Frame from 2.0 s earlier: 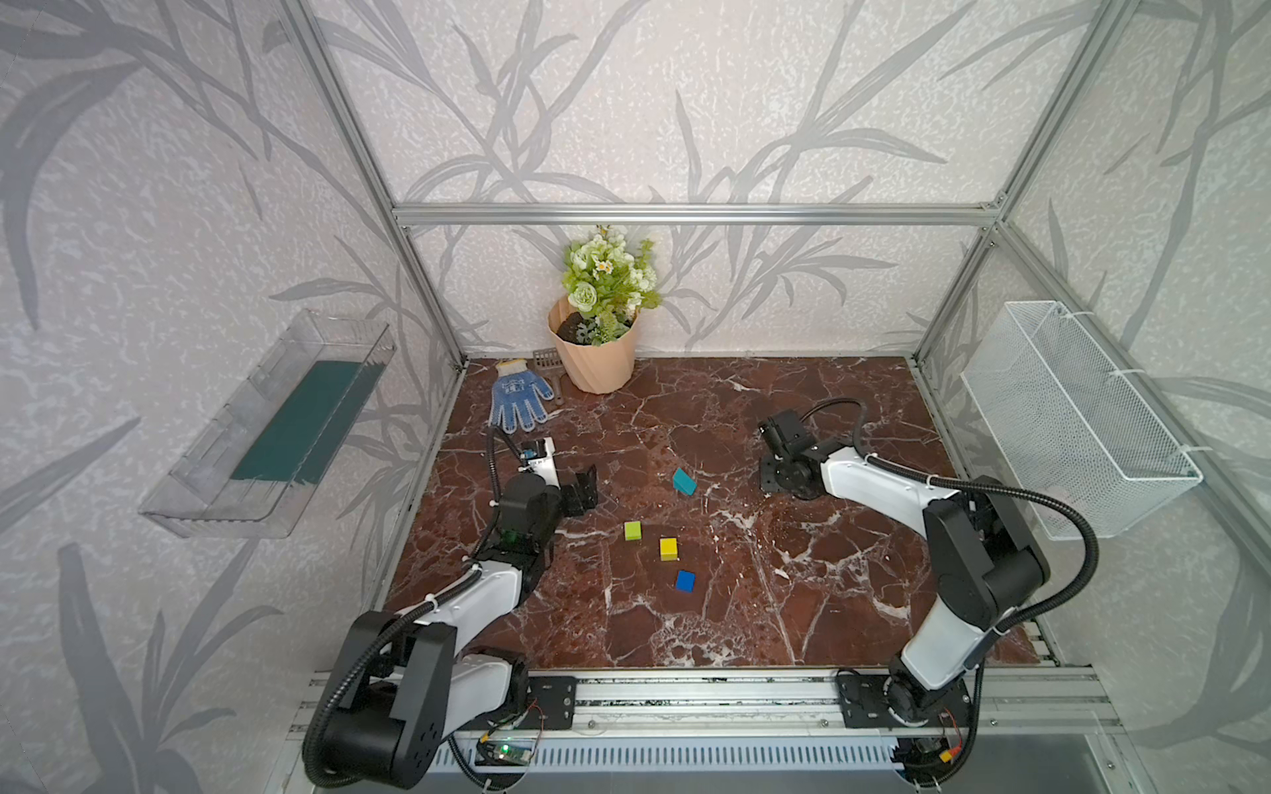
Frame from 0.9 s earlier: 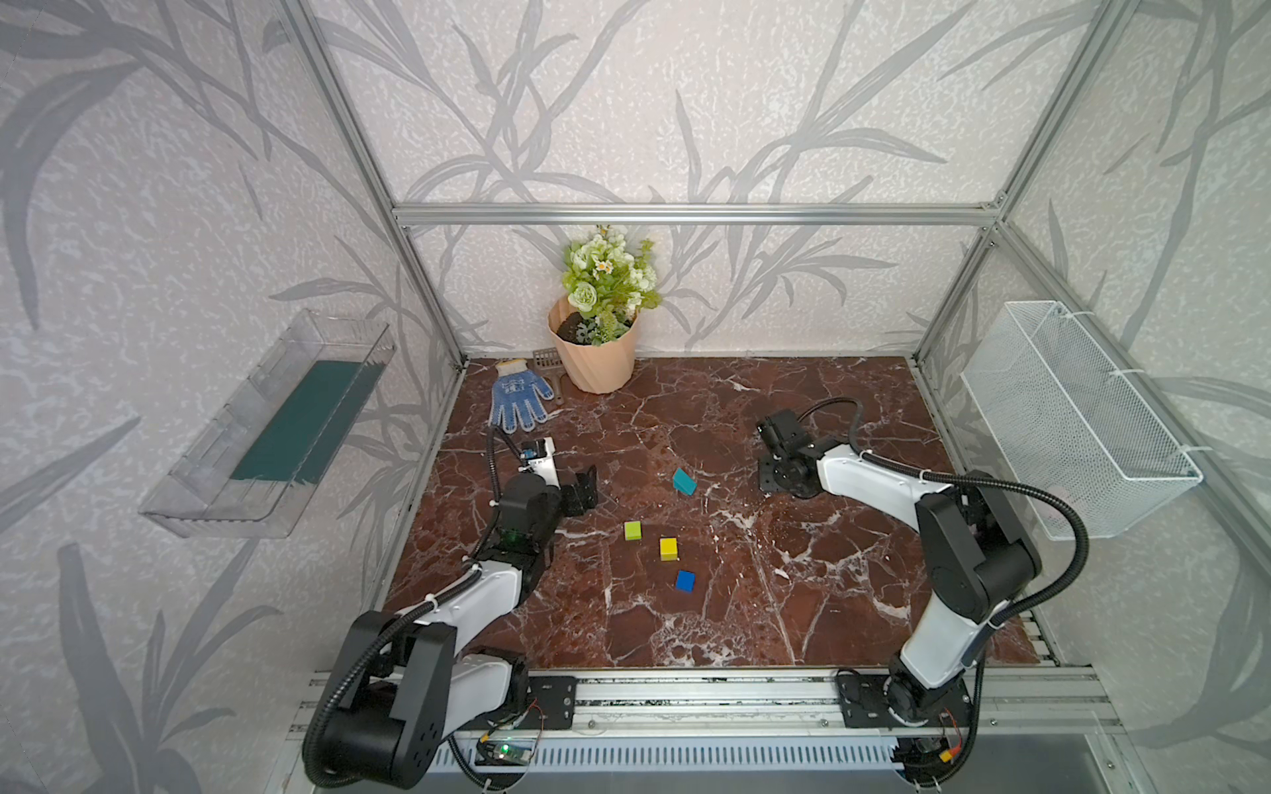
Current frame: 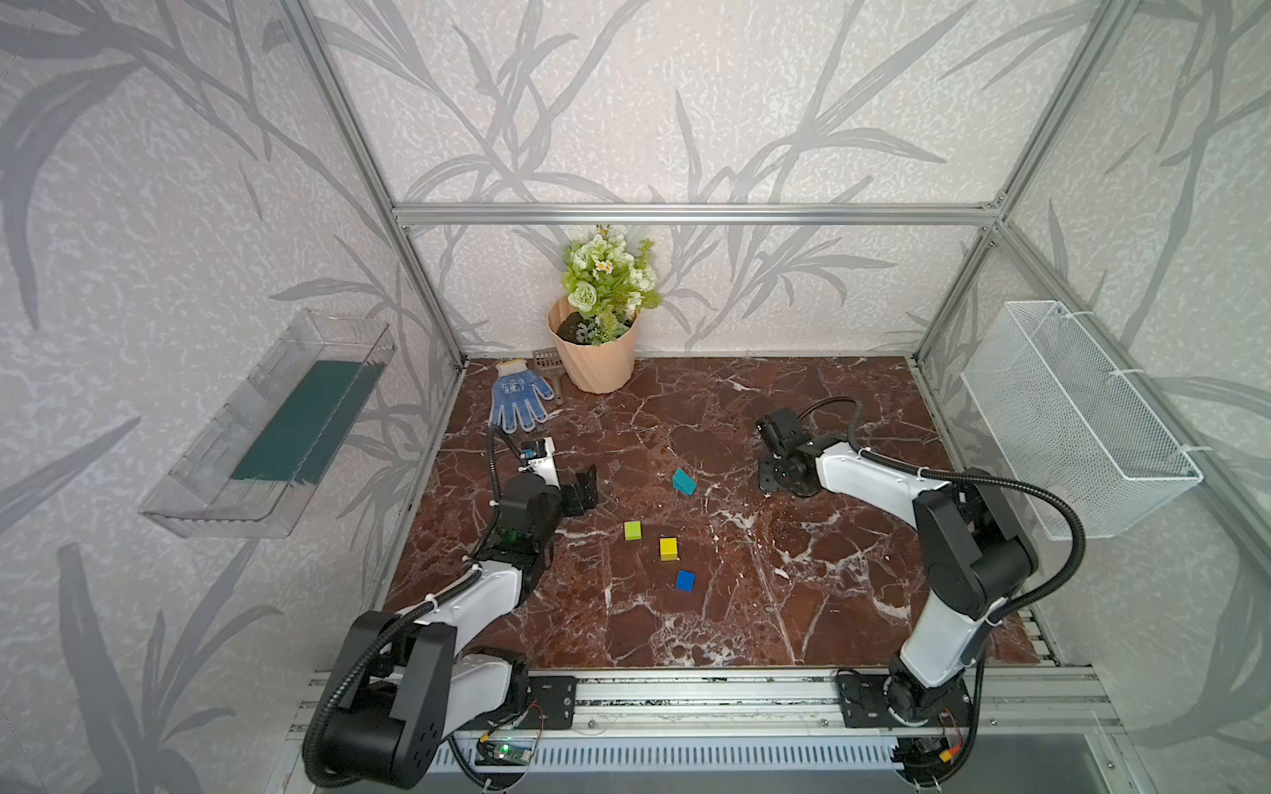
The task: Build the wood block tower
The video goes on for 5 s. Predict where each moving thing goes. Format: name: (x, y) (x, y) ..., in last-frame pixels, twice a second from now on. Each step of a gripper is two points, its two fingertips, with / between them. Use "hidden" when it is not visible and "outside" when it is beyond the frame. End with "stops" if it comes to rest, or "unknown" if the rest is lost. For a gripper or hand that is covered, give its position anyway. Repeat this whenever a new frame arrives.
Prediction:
robot's left gripper: (557, 468)/(595, 465) (557, 468)/(595, 465) (557, 468)/(595, 465) (557, 468)/(595, 465) (621, 461)/(661, 472) (720, 479)/(754, 497) (740, 483)/(771, 498) (743, 481)/(774, 495) (747, 482)/(776, 494) (741, 474)/(756, 478) (746, 458)/(759, 460)
robot's right gripper: (766, 477)/(794, 478) (766, 477)/(794, 479) (763, 477)/(797, 479) (762, 476)/(798, 478) (798, 486)/(834, 490) (797, 497)/(820, 500) (797, 499)/(816, 503) (792, 488)/(809, 492) (791, 487)/(807, 491) (816, 479)/(829, 484) (801, 465)/(811, 469)

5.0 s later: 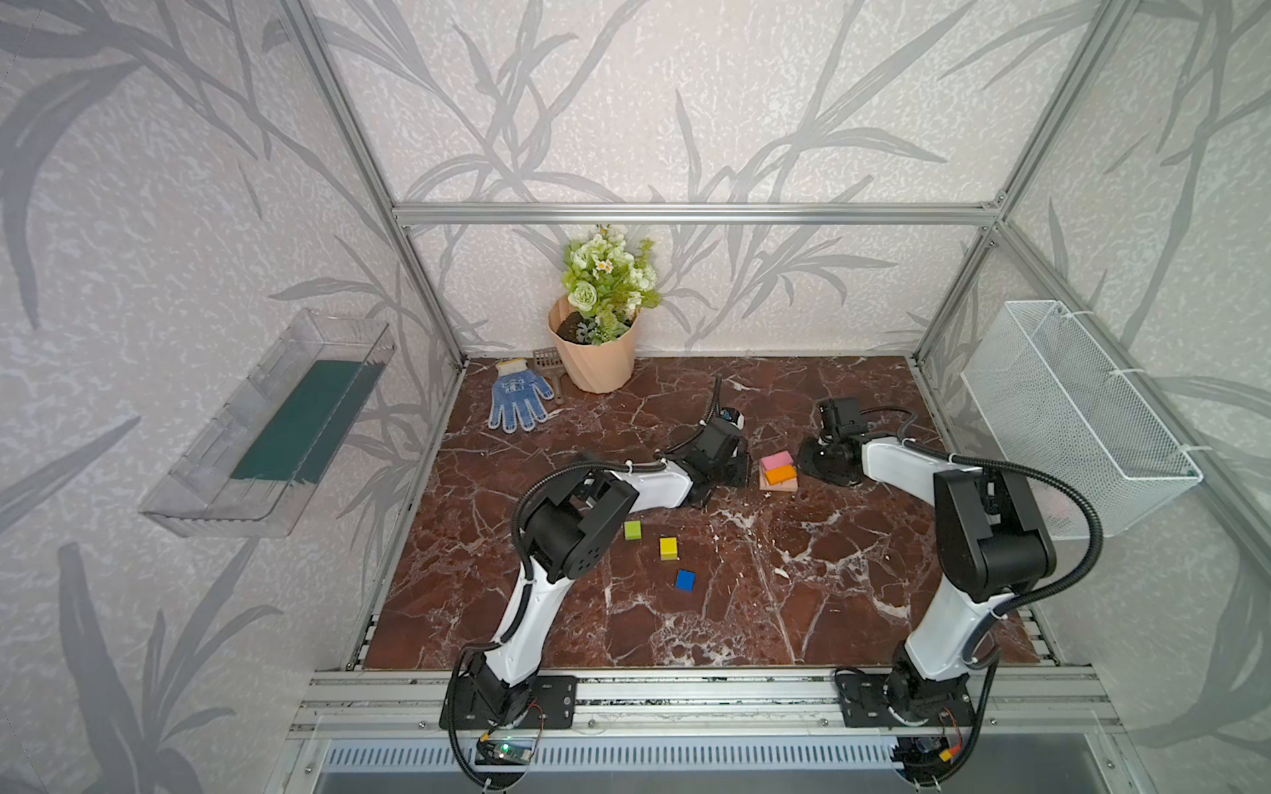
robot's left gripper: (745, 457)/(759, 460) (749, 458)/(763, 460) (753, 456)/(766, 459) (754, 457)/(766, 459) (754, 457)/(767, 459) (758, 454)/(771, 456) (758, 455)/(771, 456) (742, 454)/(754, 456) (573, 439)/(599, 436) (523, 475)/(554, 465) (519, 492)/(556, 479)
robot's right gripper: (801, 465)/(811, 469) (796, 462)/(805, 466) (796, 460)/(805, 464) (795, 459)/(804, 462) (793, 456)/(801, 459) (792, 457)/(800, 461) (794, 455)/(802, 458) (814, 442)/(825, 446) (768, 455)/(790, 457) (713, 529)/(738, 524) (661, 585)/(694, 573)

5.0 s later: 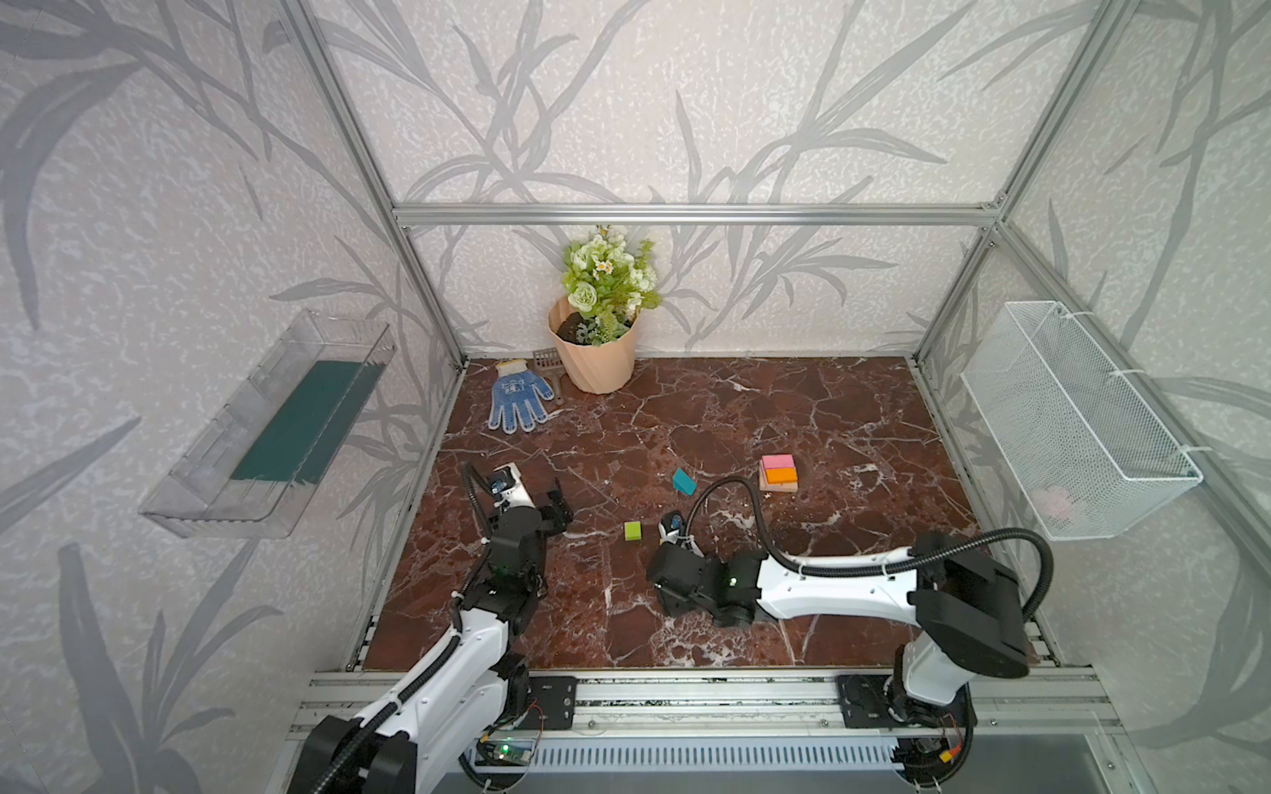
robot's left gripper: (519, 491)/(555, 478) (518, 491)/(555, 478) (520, 491)/(556, 478) (520, 491)/(557, 478) (520, 491)/(557, 478) (537, 488)/(583, 481) (550, 486)/(596, 484) stops
robot's right gripper: (659, 584)/(692, 571) (670, 582)/(701, 571) (685, 580)/(713, 572) (683, 580)/(709, 572) (687, 578)/(701, 574) (740, 517)/(756, 516) (789, 470)/(803, 470) (776, 455)/(789, 455) stops

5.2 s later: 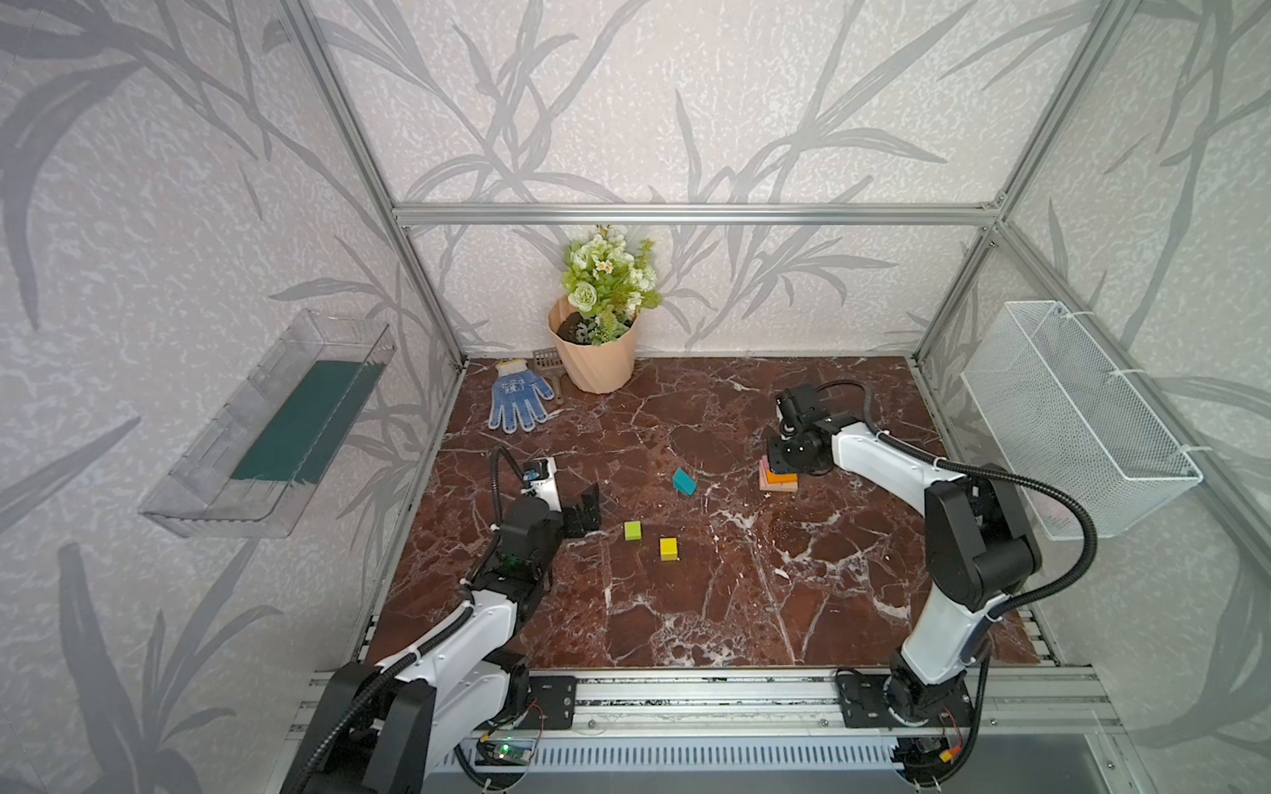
robot's right gripper: (774, 462)/(787, 462) (774, 465)/(787, 464) (773, 466)/(786, 465) (772, 467)/(788, 466) (768, 469)/(791, 468) (745, 471)/(777, 466) (652, 553)/(683, 539) (650, 552)/(678, 542) (659, 553)/(673, 548) (675, 541)/(690, 536) (752, 493)/(768, 492)

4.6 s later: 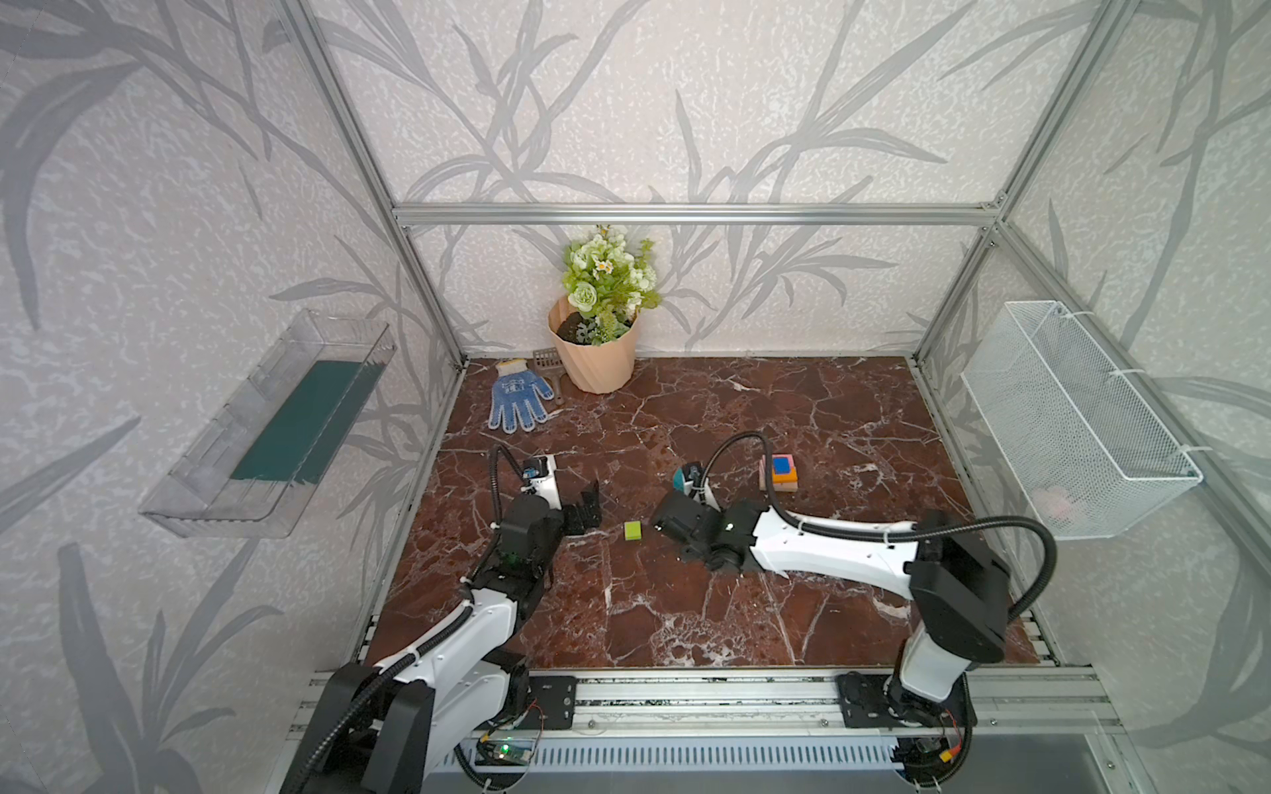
robot's right gripper: (692, 527)/(707, 523) (775, 487)/(791, 487) (809, 471)/(825, 471) (784, 458)/(799, 457) stops

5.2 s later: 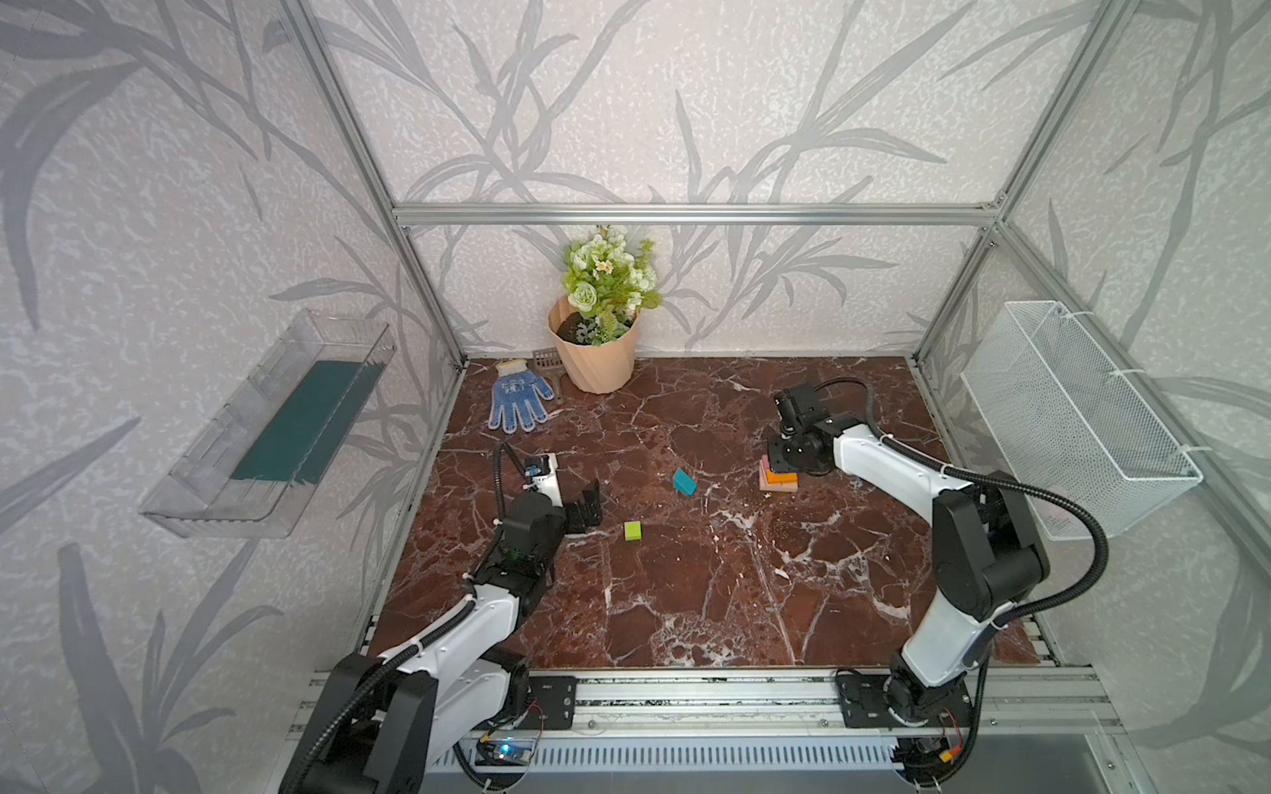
robot's left gripper: (552, 483)/(599, 481) (552, 483)/(599, 481) (552, 483)/(599, 481) (552, 483)/(599, 481) (552, 483)/(598, 481) (534, 484)/(581, 474) stops
robot's right gripper: (777, 460)/(791, 459) (773, 460)/(796, 460) (770, 462)/(793, 461) (771, 462)/(791, 461) (777, 456)/(809, 454) (692, 488)/(726, 476) (611, 535)/(638, 521) (617, 538)/(642, 525) (624, 534)/(639, 527) (628, 534)/(641, 528) (673, 493)/(688, 489)

